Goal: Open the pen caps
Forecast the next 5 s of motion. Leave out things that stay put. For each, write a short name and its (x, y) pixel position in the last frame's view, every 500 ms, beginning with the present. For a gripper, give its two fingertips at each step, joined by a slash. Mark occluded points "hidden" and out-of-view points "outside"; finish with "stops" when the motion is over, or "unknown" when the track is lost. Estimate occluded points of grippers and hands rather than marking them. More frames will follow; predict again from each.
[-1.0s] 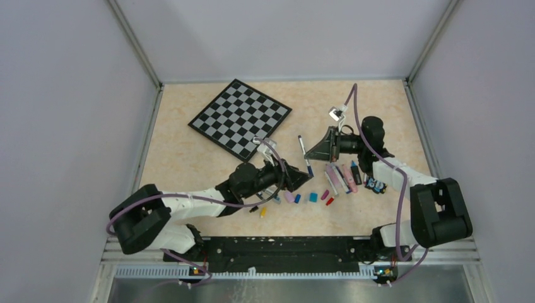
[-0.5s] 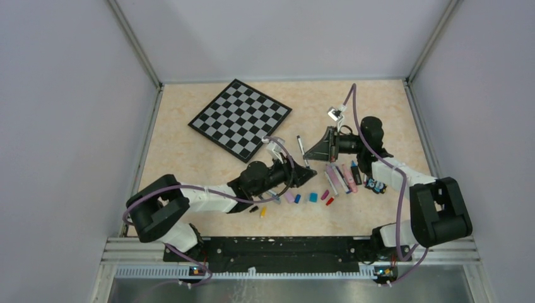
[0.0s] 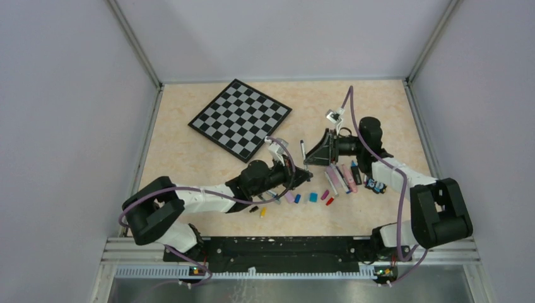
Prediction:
white pen body: (305, 159) (305, 165) (306, 161) (306, 159) (306, 160) (318, 120) (295, 144) (281, 167) (275, 177) stops
dark blue pen cap: (308, 175) hidden (303, 178) (303, 177) (304, 177) (295, 208) hidden hidden hidden hidden hidden
robot's left gripper: (312, 174)/(312, 174) (309, 183)/(309, 183) (299, 185)/(307, 193) (305, 180)/(310, 186) (308, 179)/(308, 179) (299, 214)/(299, 214) (270, 194)/(270, 194) (257, 200)/(257, 200) (255, 202)/(255, 202) (265, 215)/(265, 215) (279, 213)/(280, 213)
robot's right gripper: (303, 161)/(303, 157) (299, 173)/(298, 169) (299, 166)/(299, 166) (298, 163)/(298, 162) (298, 165)/(298, 164) (312, 111)/(312, 110) (290, 162)/(290, 162) (280, 174)/(280, 173) (276, 179)/(277, 176) (291, 175)/(292, 170) (318, 160)/(321, 154)

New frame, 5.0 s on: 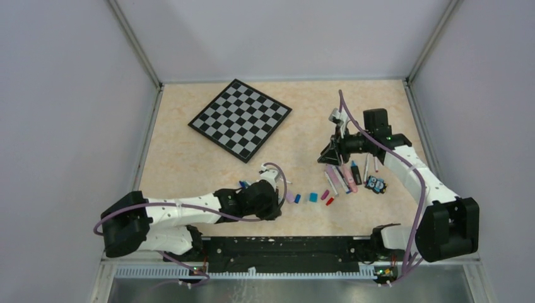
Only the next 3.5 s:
robot's left gripper: (279, 213)/(280, 213) (274, 206)/(283, 209) (253, 150)/(274, 156) (248, 136)/(267, 142) (249, 128)/(266, 137) (247, 131)/(263, 138) (238, 132)/(253, 131) (203, 120)/(225, 115)
robot's right gripper: (318, 159)/(321, 154) (321, 158)/(323, 152) (346, 147)/(360, 132) (355, 138)/(372, 121) (371, 126)/(385, 120) (375, 123)/(388, 120) (378, 120)/(394, 120) (381, 119)/(400, 119)

